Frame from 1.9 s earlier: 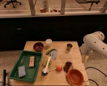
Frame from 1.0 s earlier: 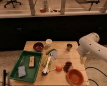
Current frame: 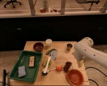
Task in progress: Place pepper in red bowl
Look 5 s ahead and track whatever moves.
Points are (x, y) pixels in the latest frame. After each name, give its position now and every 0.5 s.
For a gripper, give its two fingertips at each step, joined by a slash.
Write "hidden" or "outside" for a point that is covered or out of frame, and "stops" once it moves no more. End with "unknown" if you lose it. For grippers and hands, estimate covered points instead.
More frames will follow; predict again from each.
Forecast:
robot's right gripper: (80, 67)/(73, 55) (78, 68)/(70, 57) (76, 68)/(68, 58) (74, 69)/(66, 59) (72, 68)/(65, 58) (69, 63)/(62, 54) (66, 60)/(58, 52) (64, 59)/(56, 50) (62, 57)/(55, 49) stops

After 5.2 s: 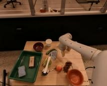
robot's right gripper: (63, 57)/(57, 49) (63, 57)/(58, 49) (63, 56)/(58, 48) (60, 55)/(55, 47) (56, 55)/(53, 46) (55, 54)/(53, 46) (54, 53)/(52, 47) (52, 52)/(52, 51) (52, 52)/(52, 51) (53, 50)/(53, 50) (53, 50)/(53, 49)

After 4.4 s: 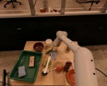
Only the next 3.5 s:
green pepper: (51, 51) (52, 51) (54, 51) (55, 51) (56, 51) (58, 51) (59, 52) (61, 52)
robot's right gripper: (53, 51)/(53, 50) (53, 50)/(53, 49) (54, 49)/(54, 49) (56, 49)/(56, 48) (59, 48)/(58, 48) (60, 49)/(59, 48) (61, 50)/(61, 49) (63, 51)/(63, 51)

